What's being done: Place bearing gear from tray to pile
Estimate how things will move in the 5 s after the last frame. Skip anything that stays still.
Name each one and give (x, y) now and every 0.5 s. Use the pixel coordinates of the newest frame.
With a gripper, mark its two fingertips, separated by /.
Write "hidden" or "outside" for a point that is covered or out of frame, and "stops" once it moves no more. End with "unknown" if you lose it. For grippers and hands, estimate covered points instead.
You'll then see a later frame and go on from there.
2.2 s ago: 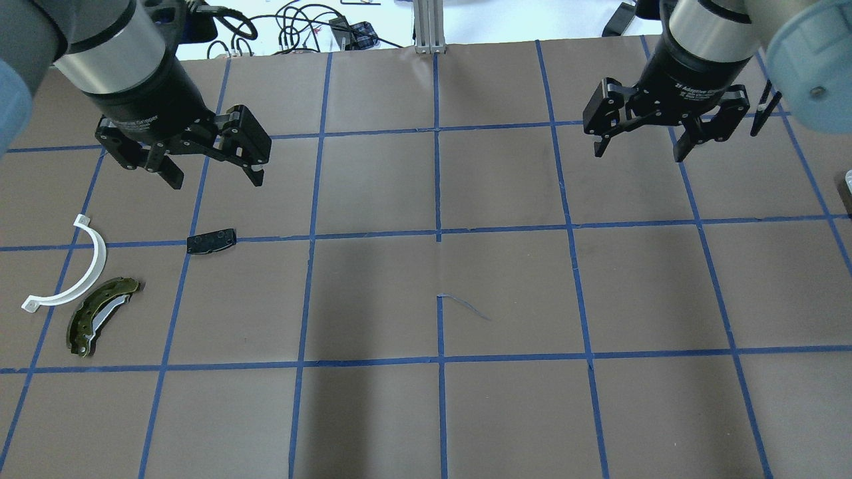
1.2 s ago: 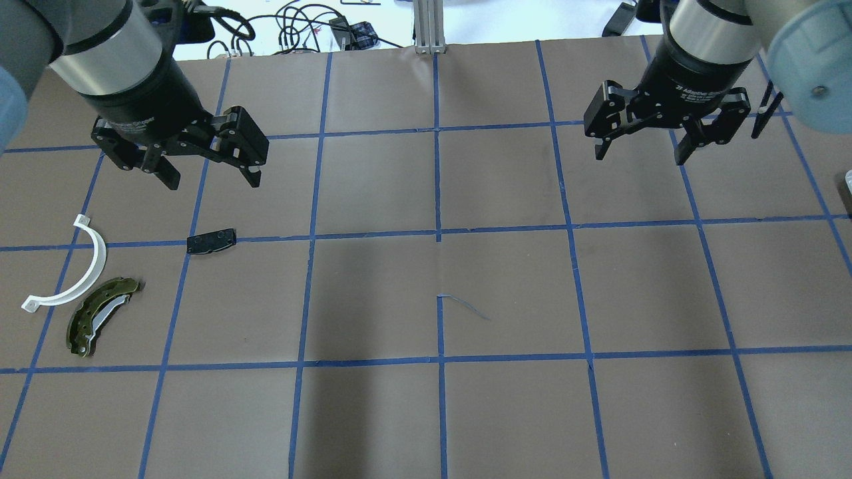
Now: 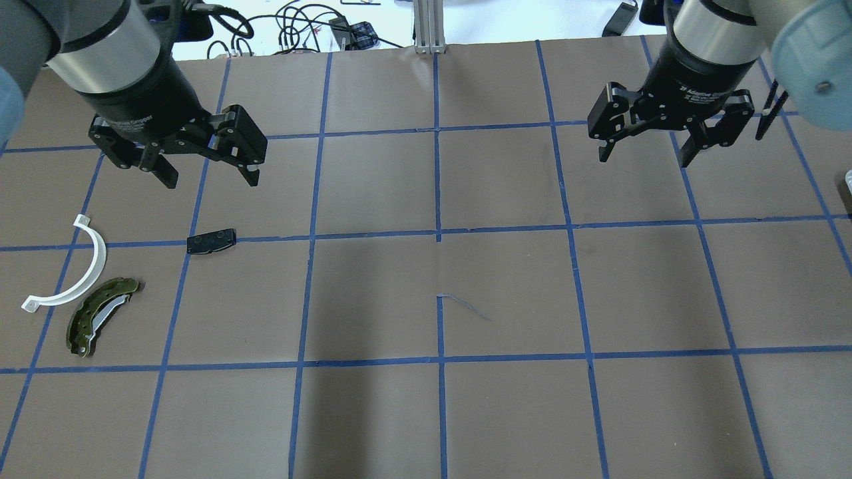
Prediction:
robot's right gripper: (633, 152)/(708, 157) (728, 136)/(804, 148) (807, 143)/outside outside outside outside outside outside outside outside outside

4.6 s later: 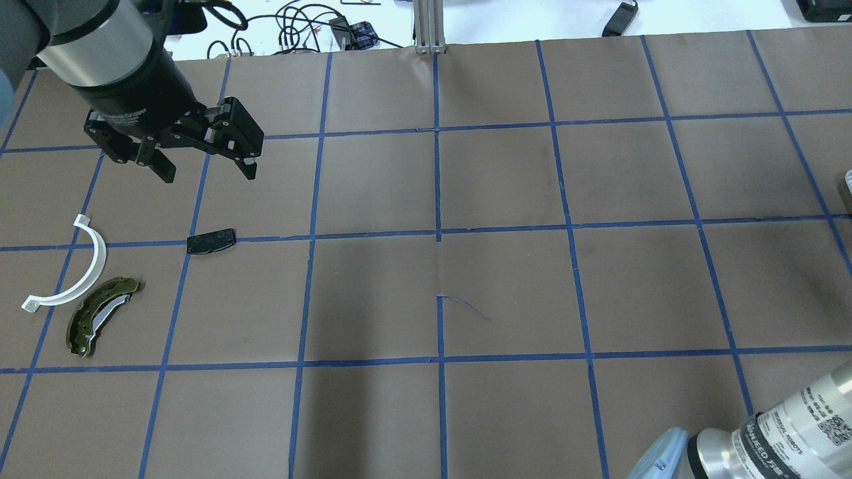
small black bearing gear: hidden hidden hidden hidden (788, 145) (711, 146) (589, 162) (498, 207) (435, 246) (415, 262) (413, 270)
robot's right gripper: outside outside outside outside (840, 162)/(850, 158) (709, 142)/(723, 141) (576, 161)/(590, 161) (493, 207)/(505, 208) (427, 248)/(439, 250) (405, 266)/(417, 269) (397, 249)/(438, 257)

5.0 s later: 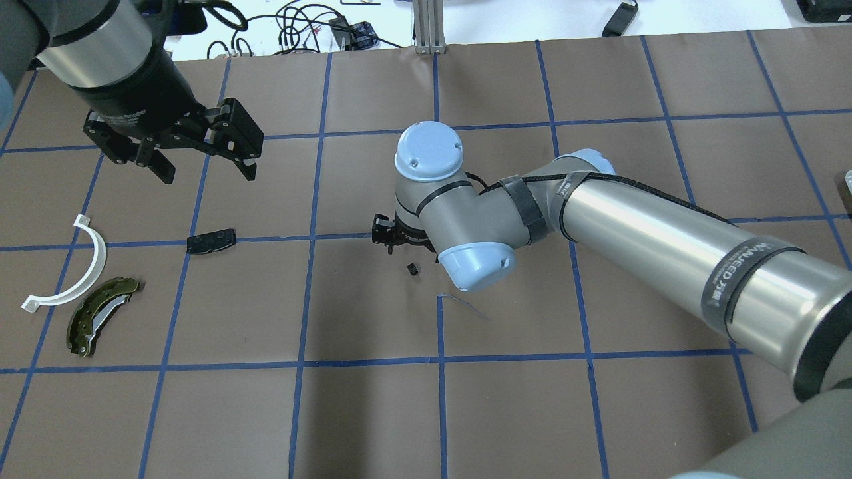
small black bearing gear: (413, 270) (413, 270) (413, 270) (413, 270) (413, 270) (413, 270) (413, 270) (411, 268) (371, 256) (314, 253) (243, 267)
robot's left gripper: (175, 177)/(250, 174) (186, 189)/(258, 185) (237, 222)/(296, 219) (291, 264)/(342, 259) (360, 272)/(408, 264) (382, 273)/(428, 264) (391, 276)/(423, 271) (403, 270)/(412, 268) (374, 249)/(380, 247) (276, 260)/(283, 259) (191, 273)/(198, 273)
robot's right gripper: (396, 251)/(435, 259) (455, 220)/(506, 228) (576, 186)/(630, 186) (690, 181)/(741, 168) (796, 200)/(834, 174) outside outside outside outside outside outside

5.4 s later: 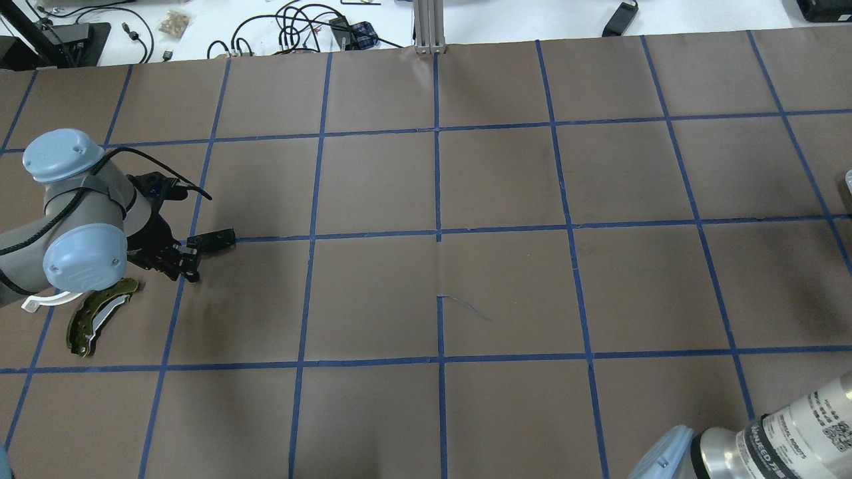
small black bearing gear: hidden hidden hidden hidden (796, 184) (740, 185) (642, 188) (540, 196) (428, 249) (409, 265) (411, 262)
robot's left gripper: (180, 276)/(191, 277) (161, 270)/(206, 274) (173, 230)/(224, 229) (176, 186)/(241, 182) (167, 172)/(239, 168) (182, 161)/(251, 155) stops
robot's right gripper: outside outside outside outside (846, 205)/(850, 197) (729, 176)/(737, 172) (593, 183)/(605, 181) (481, 213)/(495, 213) (417, 252)/(430, 253) (403, 265)/(417, 267) (400, 242)/(449, 247)

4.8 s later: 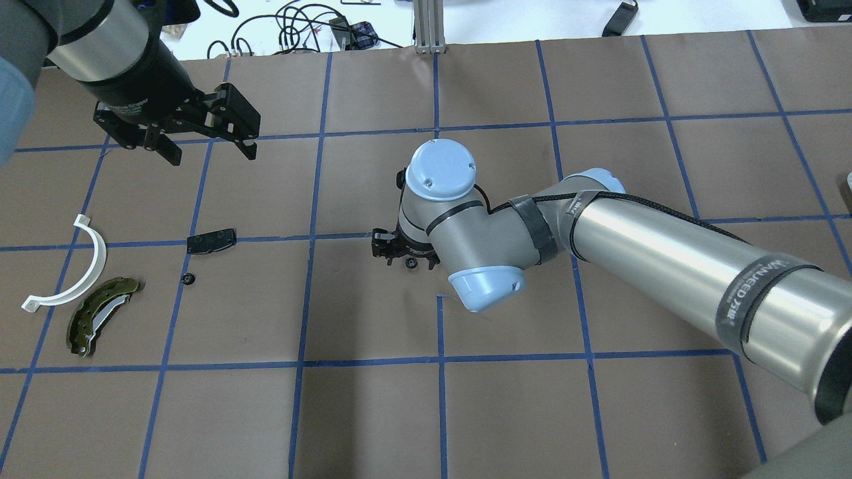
small black bearing gear: (411, 262) (411, 262) (411, 262) (411, 262) (411, 262) (411, 262) (411, 262) (411, 262) (408, 256) (361, 251) (248, 261)
robot's left gripper: (182, 159)/(251, 153) (180, 158)/(249, 153) (186, 162)/(253, 156) (259, 188)/(322, 181) (355, 254)/(409, 247) (381, 271)/(430, 264) (386, 265)/(432, 260) (396, 263)/(424, 260) (404, 256)/(416, 254) (369, 249)/(382, 247) (240, 260)/(253, 260)
robot's right gripper: (395, 254)/(434, 258) (445, 219)/(497, 221) (546, 193)/(604, 193) (591, 160)/(658, 162) (604, 168)/(674, 168) (615, 170)/(686, 168) (615, 168)/(686, 166) (615, 167)/(686, 165) (610, 167)/(682, 165) (596, 173)/(668, 170) (596, 173)/(669, 170)

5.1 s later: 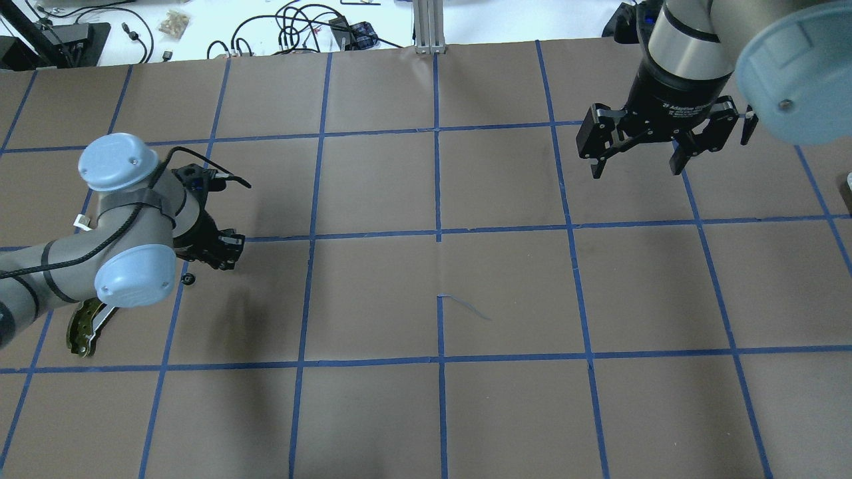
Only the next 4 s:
small black bearing gear: (221, 265) (158, 261) (160, 264) (168, 268) (177, 272) stops
robot's left gripper: (216, 264)/(228, 264) (154, 259)/(166, 261) (150, 267)/(161, 268) (147, 263)/(176, 266) (133, 240)/(180, 242) (162, 169)/(221, 166) (218, 156)/(284, 152) stops

